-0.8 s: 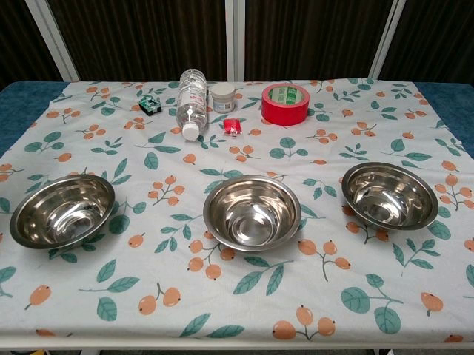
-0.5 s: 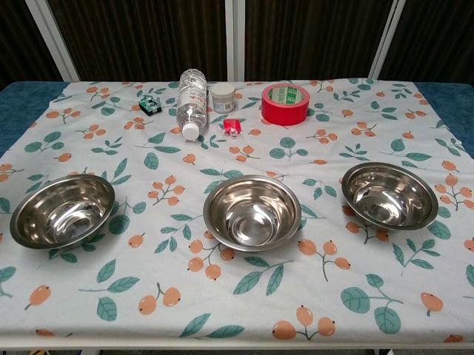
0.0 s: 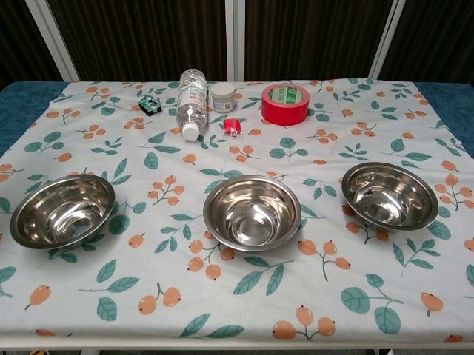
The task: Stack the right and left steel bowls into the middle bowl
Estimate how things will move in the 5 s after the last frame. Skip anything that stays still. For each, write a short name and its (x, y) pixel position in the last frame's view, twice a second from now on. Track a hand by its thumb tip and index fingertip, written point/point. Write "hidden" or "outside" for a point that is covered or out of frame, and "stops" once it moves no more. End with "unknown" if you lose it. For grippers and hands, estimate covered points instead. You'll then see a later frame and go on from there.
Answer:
steel bowl: (390, 197) (390, 197) (390, 197) (390, 197) (389, 195) (380, 190) (339, 163) (283, 165) (255, 197) (253, 212) (253, 212)
right robot hand: outside (457, 227)/(427, 185) (427, 235)/(402, 201) (405, 235)/(387, 214) (401, 231)/(391, 219) (396, 216)/(390, 205) (361, 185)/(354, 171) (310, 186)/(300, 173) (300, 220)/(271, 192) (337, 208)/(286, 155) outside

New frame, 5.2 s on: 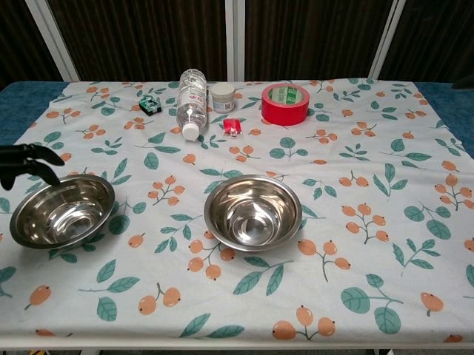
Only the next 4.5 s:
steel bowl: (63, 212) (63, 212) (63, 212) (63, 212) (68, 209) (69, 201) (121, 181) (208, 177) (244, 193) (253, 212)
left robot hand: (7, 188)/(58, 183) (9, 277)/(69, 228) (17, 263)/(58, 229) (36, 251)/(52, 233) (40, 243)/(45, 232) (50, 237)/(46, 230) (95, 222)/(95, 213) (176, 216)/(179, 206) (196, 218)/(207, 203) (132, 201)/(180, 166)

